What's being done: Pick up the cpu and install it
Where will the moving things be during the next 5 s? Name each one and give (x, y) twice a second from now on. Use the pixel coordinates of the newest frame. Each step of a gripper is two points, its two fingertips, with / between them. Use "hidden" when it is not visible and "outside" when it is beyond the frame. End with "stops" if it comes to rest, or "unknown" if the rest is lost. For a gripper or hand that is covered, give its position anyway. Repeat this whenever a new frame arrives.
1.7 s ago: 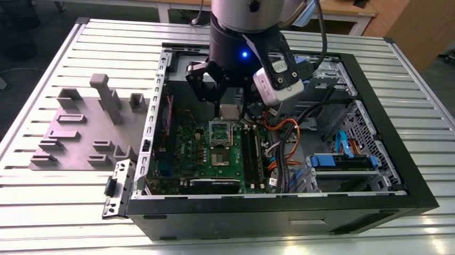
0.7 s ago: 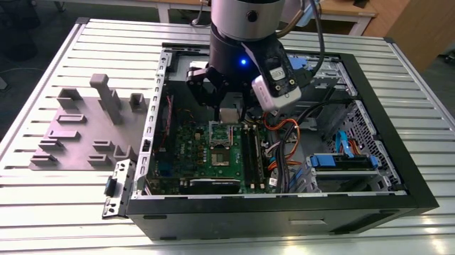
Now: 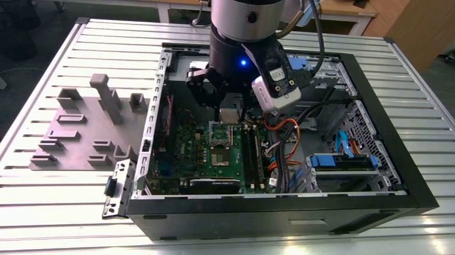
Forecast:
square silver CPU: (229, 116) (228, 118) (228, 120) (228, 123) (228, 127) (228, 128) (228, 128) (227, 129) (227, 131) stops
gripper: (241, 119)/(220, 119) (241, 120)/(220, 120) (241, 122)/(220, 122) (240, 125)/(220, 125) (240, 130)/(220, 130) (240, 131)/(220, 131) (240, 131)/(220, 131) (240, 131)/(220, 131) (239, 133)/(220, 134) stops

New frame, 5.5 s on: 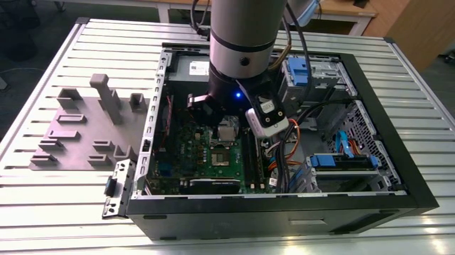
square silver CPU: (226, 134) (226, 137) (226, 139) (225, 142) (225, 144) (225, 147) (224, 149) stops
gripper: (239, 137)/(219, 137) (238, 139)/(219, 139) (238, 142)/(219, 142) (238, 145)/(219, 145) (237, 147)/(219, 147) (237, 149)/(219, 149) (236, 152)/(218, 151) stops

